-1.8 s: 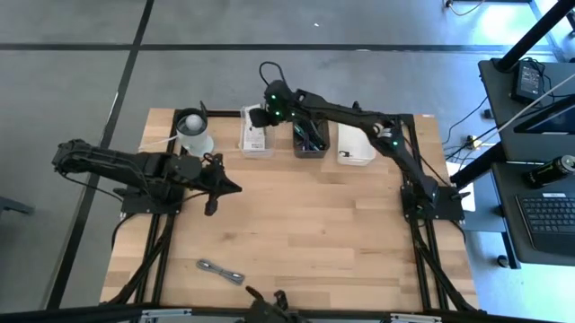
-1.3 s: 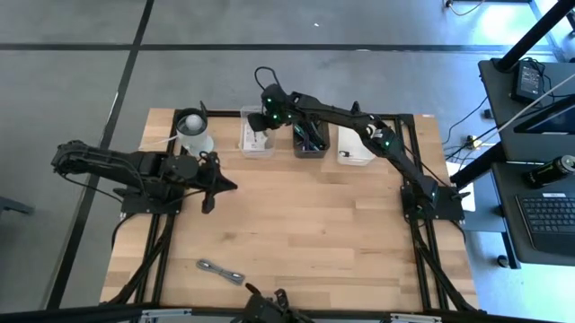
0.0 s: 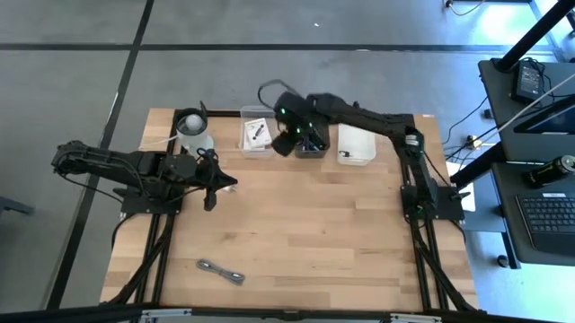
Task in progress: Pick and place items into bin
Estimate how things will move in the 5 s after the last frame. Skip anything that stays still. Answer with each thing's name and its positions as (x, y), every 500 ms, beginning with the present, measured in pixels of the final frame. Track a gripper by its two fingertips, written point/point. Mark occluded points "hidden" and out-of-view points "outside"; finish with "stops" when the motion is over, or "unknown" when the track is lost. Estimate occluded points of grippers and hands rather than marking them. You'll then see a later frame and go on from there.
white charger plug: (229, 188) (229, 188) (229, 188) (229, 188) hidden hidden hidden (297, 144) (300, 147) stops
robot's left gripper: (237, 182)/(237, 182) (238, 177)/(238, 177) (246, 177)/(248, 188) (232, 179)/(227, 193) (231, 181)/(226, 193) (228, 187)/(226, 194) (285, 165)/(285, 172) (302, 142)/(302, 147) (306, 147)/(305, 151) (306, 151)/(306, 154) (306, 152)/(304, 155)
robot's right gripper: (283, 142)/(286, 139) (313, 180)/(314, 178) (345, 202)/(346, 200) (343, 202)/(344, 200) (342, 202)/(343, 200) (342, 202)/(343, 200) (335, 197)/(336, 195) (320, 176)/(320, 168) (303, 163)/(305, 137) (292, 163)/(295, 134) (290, 159)/(294, 133)

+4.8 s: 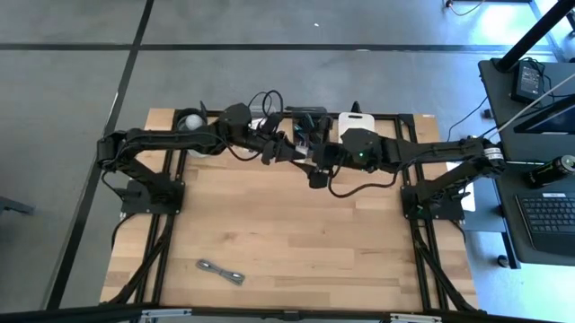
white charger plug: (302, 152) (303, 150) (304, 147) (305, 145) hidden hidden hidden hidden hidden hidden (358, 144)
robot's left gripper: (305, 153)/(304, 155) (306, 152)/(304, 155) (306, 151)/(304, 155) (304, 143)/(303, 147) (287, 133)/(292, 137) (284, 142)/(290, 147) (288, 152)/(294, 158) (286, 154)/(292, 160) (286, 155)/(293, 162) (287, 160)/(294, 167) (280, 156)/(288, 166)
robot's right gripper: (290, 160)/(294, 132) (291, 157)/(293, 139) (291, 158)/(293, 139) (295, 150)/(299, 132) (319, 126)/(328, 111) (346, 126)/(354, 114) (353, 144)/(360, 133) (351, 144)/(359, 133) (348, 141)/(357, 131) stops

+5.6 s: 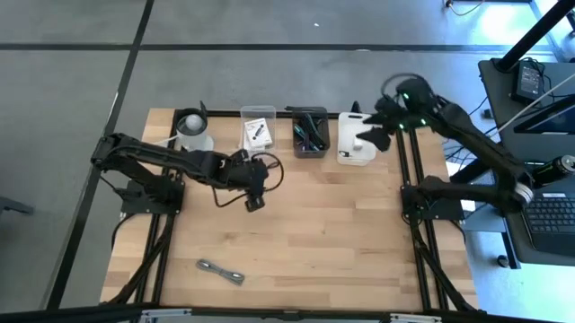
bundled grey cable: (220, 272) (220, 272) (220, 272) (220, 272) (220, 272) (220, 272) hidden (234, 264) (263, 206) (296, 154) (304, 126)
robot's left gripper: (261, 174)/(266, 187) (236, 214)/(234, 226) (226, 244)/(225, 256) (218, 255)/(216, 268) (219, 262)/(216, 273) (217, 256)/(215, 264) (220, 262)/(218, 269) (220, 262)/(220, 263) (255, 219)/(255, 219) (301, 160)/(301, 161) (305, 126)/(306, 127)
robot's right gripper: (355, 136)/(362, 123) (352, 158)/(354, 152) (349, 162)/(344, 156) (333, 169)/(333, 163) (325, 180)/(326, 169) (325, 178)/(327, 166) (325, 177)/(327, 166) (325, 177)/(327, 166) (324, 169)/(330, 153) (333, 141)/(341, 125) (318, 129)/(319, 116)

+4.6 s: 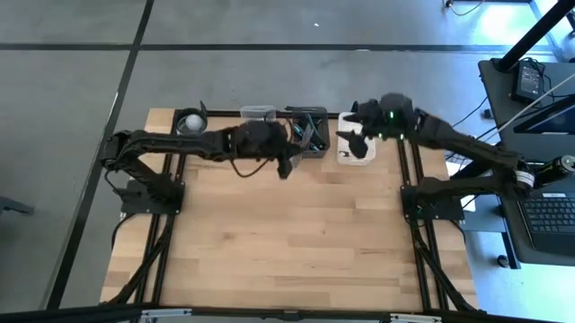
bundled grey cable: (303, 144) (303, 124) (300, 116) (301, 110) (303, 107) (306, 122) (308, 131) stops
robot's left gripper: (303, 150)/(303, 151) (305, 124)/(306, 124) (301, 115)/(302, 115) (301, 110)/(301, 111) (298, 104)/(300, 107) (265, 94)/(268, 100) (253, 99)/(256, 104) (254, 106)/(257, 111) (266, 132)/(266, 132) (276, 176)/(276, 176) (245, 176)/(245, 176)
robot's right gripper: (336, 135)/(343, 120) (312, 127)/(313, 115) (295, 115)/(297, 105) (293, 103)/(295, 97) (295, 98)/(296, 96) (307, 105)/(307, 105) (306, 125)/(309, 123) (316, 116)/(322, 111) (334, 130)/(334, 130) (340, 165)/(340, 165) (336, 170)/(336, 170)

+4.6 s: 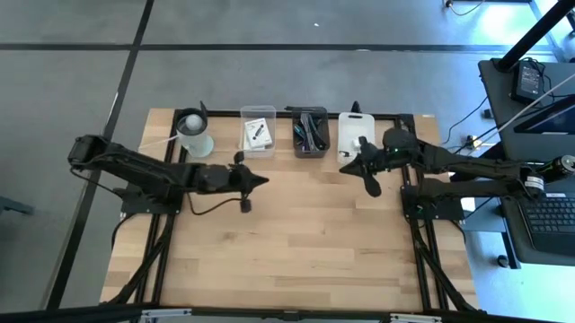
robot's left gripper: (271, 179)/(271, 179) (240, 176)/(240, 176) (229, 182)/(229, 182) stops
robot's right gripper: (340, 171)/(340, 170) (335, 167)/(335, 167) (335, 163)/(335, 163) (335, 163)/(335, 163) (345, 175)/(345, 174) (357, 178)/(357, 178) (366, 180)/(366, 180) (361, 187)/(361, 186) stops

